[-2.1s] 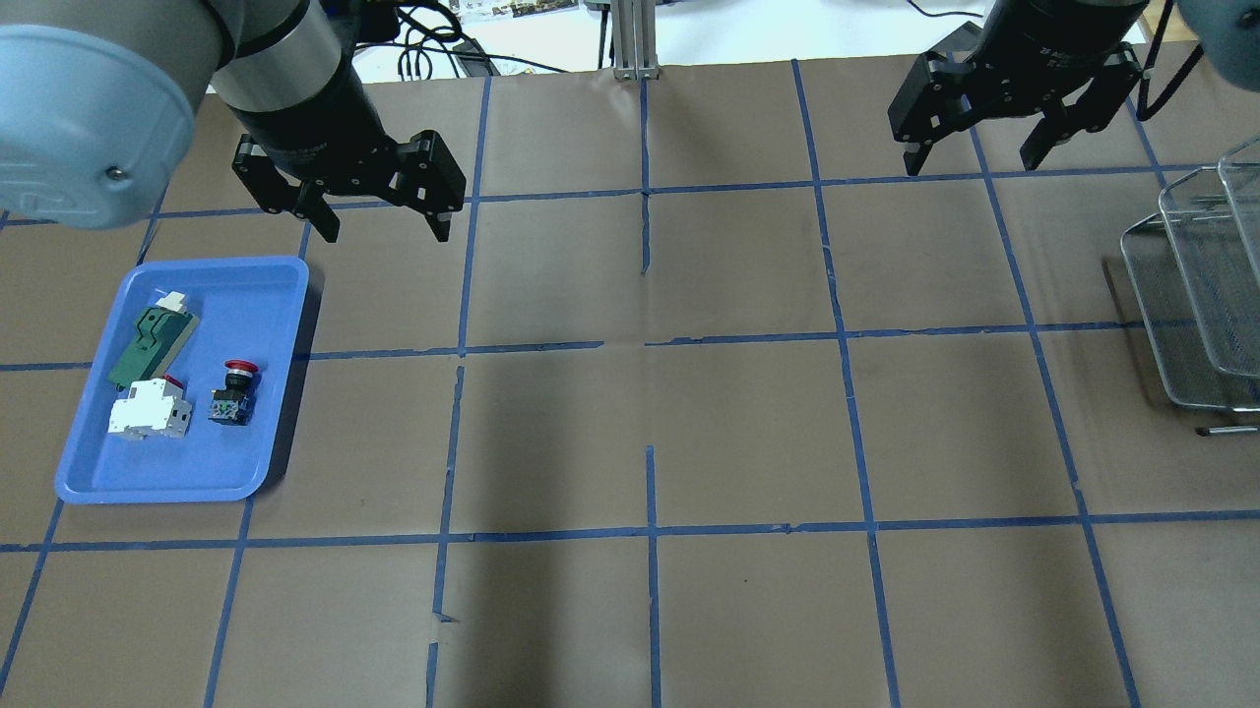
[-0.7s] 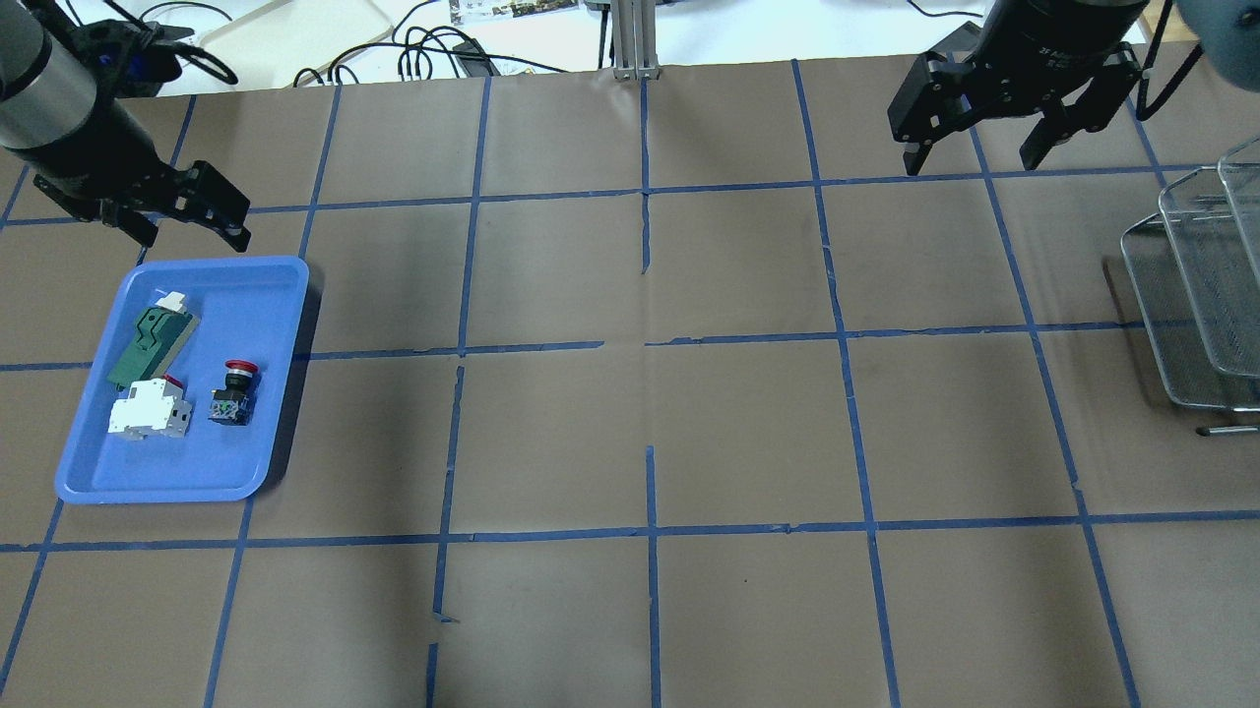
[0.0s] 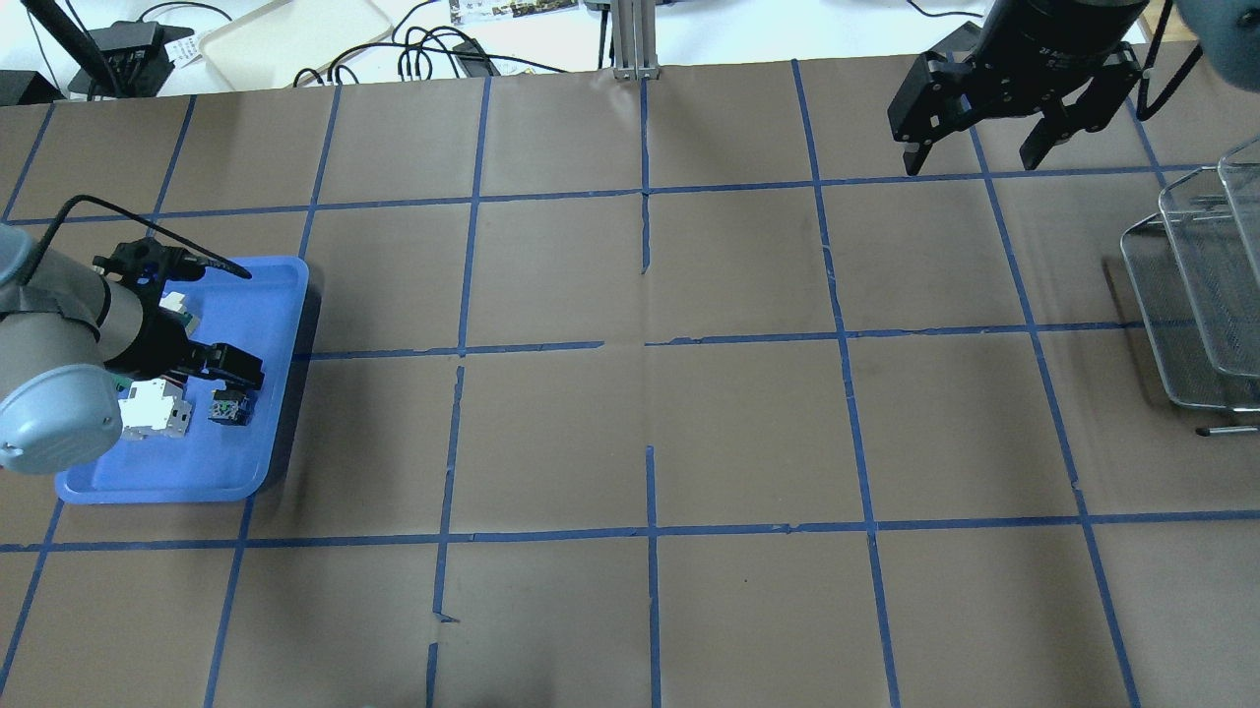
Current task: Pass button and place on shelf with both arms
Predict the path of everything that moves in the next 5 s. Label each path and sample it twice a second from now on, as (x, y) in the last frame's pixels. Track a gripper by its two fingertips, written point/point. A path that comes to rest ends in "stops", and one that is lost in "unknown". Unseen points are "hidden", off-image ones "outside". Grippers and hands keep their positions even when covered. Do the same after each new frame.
red push button: (234, 393) (234, 393) (234, 393) (234, 393) (234, 393) (225, 374) (222, 299) (271, 209) (373, 157) (451, 175) (505, 194)
robot's left gripper: (189, 370)/(258, 376) (185, 410)/(252, 413) (192, 415)/(255, 418) (196, 409)/(255, 412) (205, 410)/(254, 413) (214, 404)/(242, 406) (194, 326)/(223, 333) (235, 220)/(264, 234) (349, 174)/(370, 197) (430, 188)/(440, 220) (483, 194)/(483, 231)
robot's right gripper: (915, 167)/(1024, 161) (915, 167)/(1024, 161) (915, 167)/(1024, 161) (915, 168)/(1024, 162) (915, 168)/(1024, 162) (916, 168)/(1024, 162) (913, 167)/(1021, 161) (922, 164)/(1032, 158) (925, 125)/(1039, 119) (930, 141)/(1047, 134) (931, 202)/(1020, 157)

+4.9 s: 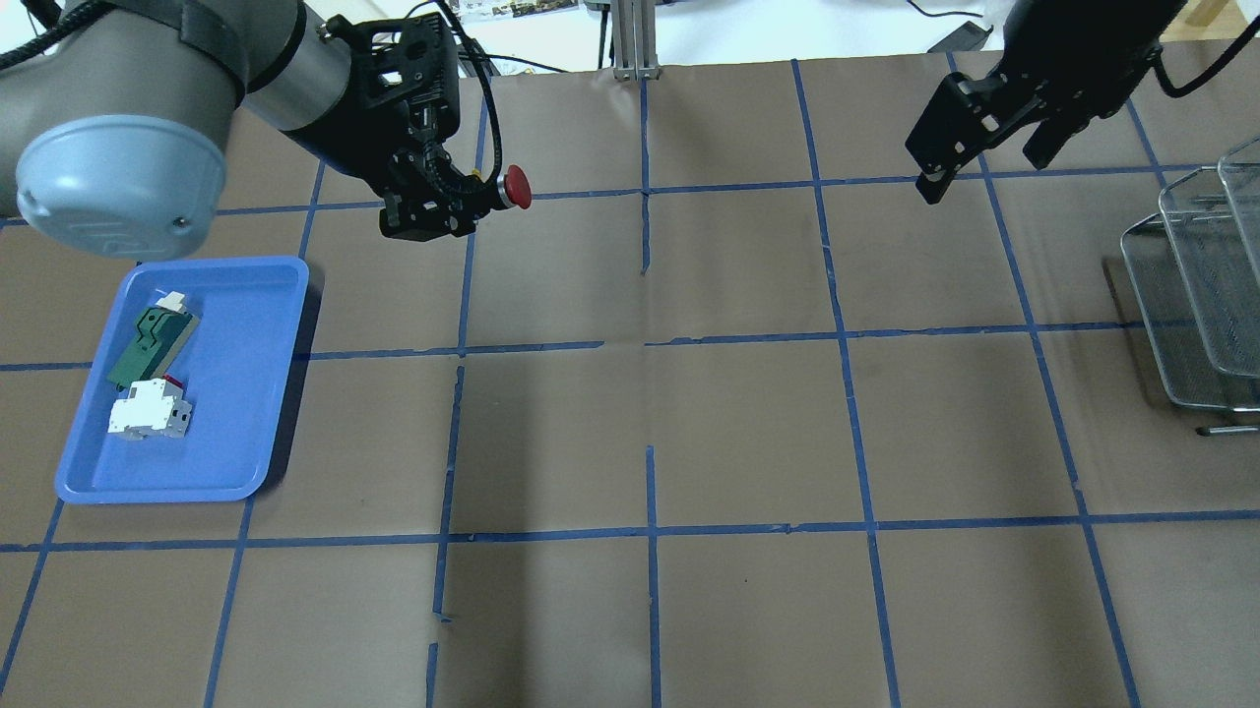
red push button: (486, 193) (553, 197) (608, 205) (642, 221) (668, 228) (679, 232) (681, 244) (681, 252) (681, 248) stops
robot's left gripper: (465, 194)/(468, 230) (531, 190)/(530, 227) (582, 197)/(582, 235) (621, 217)/(618, 256) (650, 223)/(647, 263) (661, 224)/(658, 265) (664, 241)/(661, 281) (665, 246)/(661, 286) (665, 242)/(661, 282) stops
robot's right gripper: (930, 193)/(1031, 161) (911, 217)/(970, 154) (870, 250)/(885, 171) (804, 290)/(799, 207) (752, 298)/(752, 214) (728, 284)/(730, 195) (724, 285)/(728, 191) (722, 291)/(726, 203) (696, 306)/(701, 221) (683, 303)/(689, 218) (678, 283)/(681, 237)

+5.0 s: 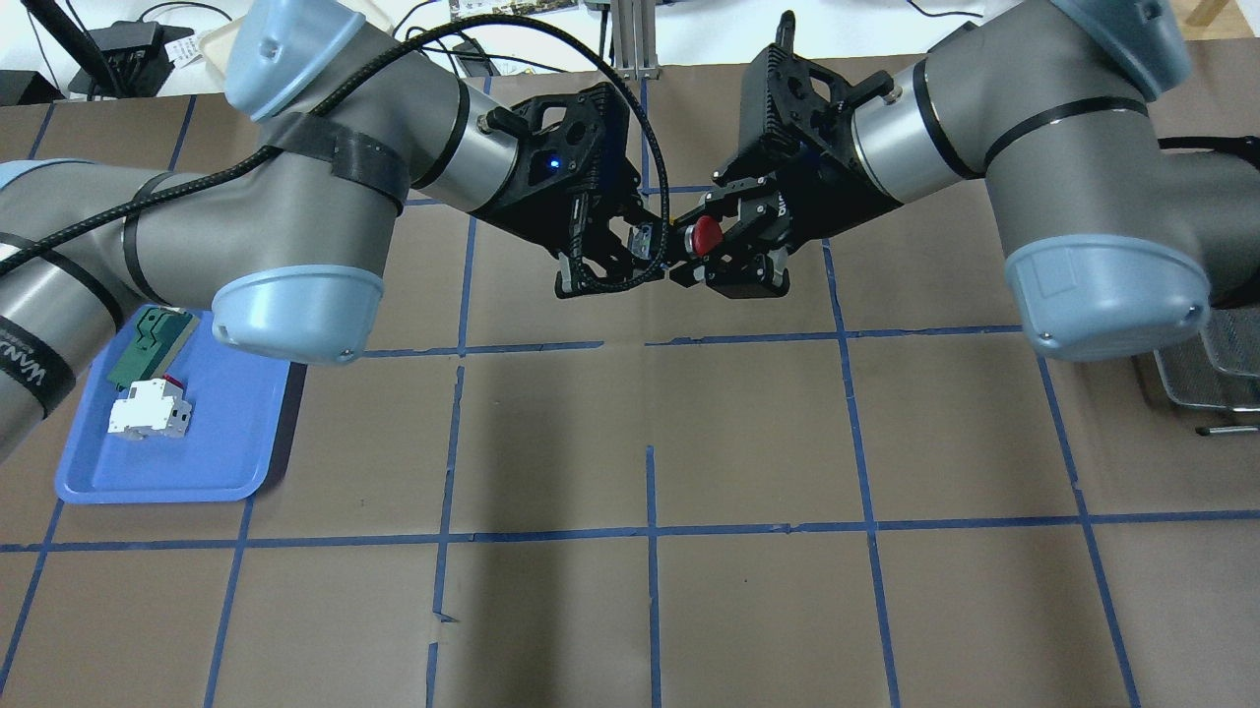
red push button: (675, 240) (689, 235) (703, 230) (739, 221) (946, 199) (1116, 203) hidden hidden hidden hidden hidden
robot's left gripper: (662, 234)/(659, 274) (680, 193)/(678, 263) (640, 149)/(646, 247) (558, 165)/(570, 256) (379, 213)/(426, 278) (299, 236)/(392, 256) (303, 220)/(403, 220) (319, 229)/(418, 222) (340, 237)/(437, 227) stops
robot's right gripper: (678, 283)/(681, 237) (678, 268)/(681, 227) (681, 262)/(683, 226) (729, 250)/(733, 216) (923, 212)/(930, 180) outside outside outside outside outside outside

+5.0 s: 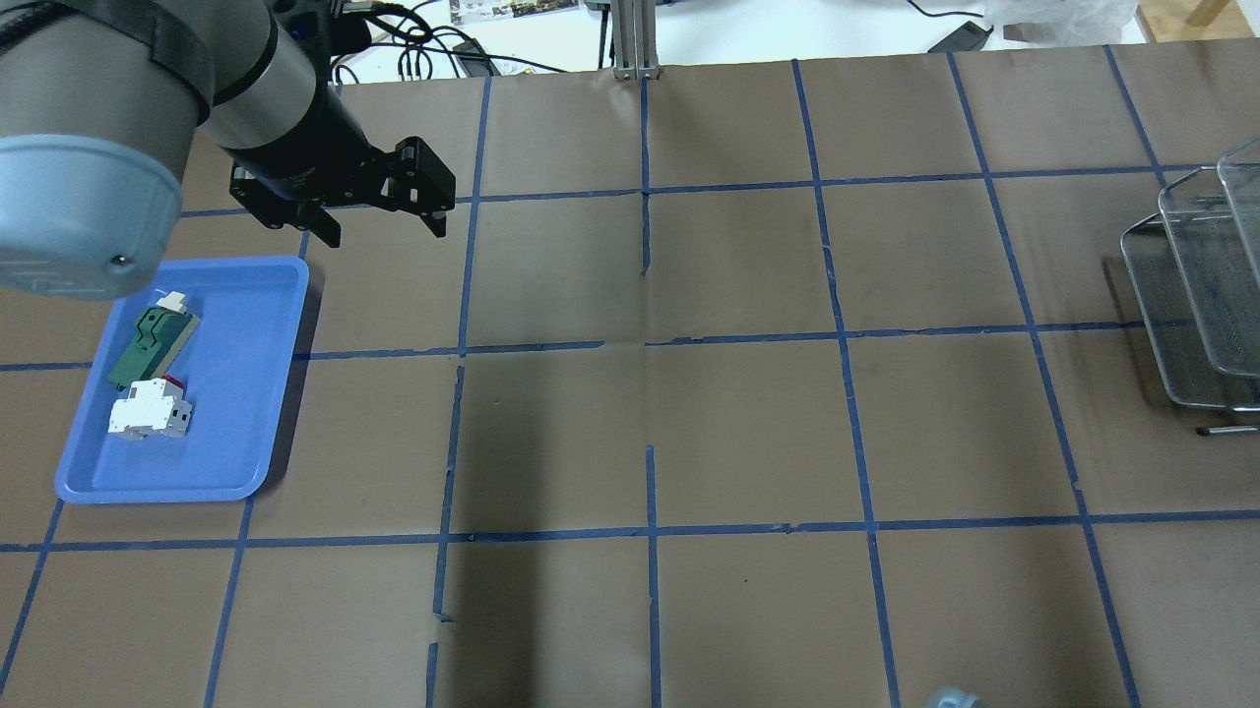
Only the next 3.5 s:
robot's right gripper: outside (953, 216)/(1009, 148) (851, 184)/(933, 141) (909, 159)/(1002, 136) (919, 182)/(1020, 173) stops

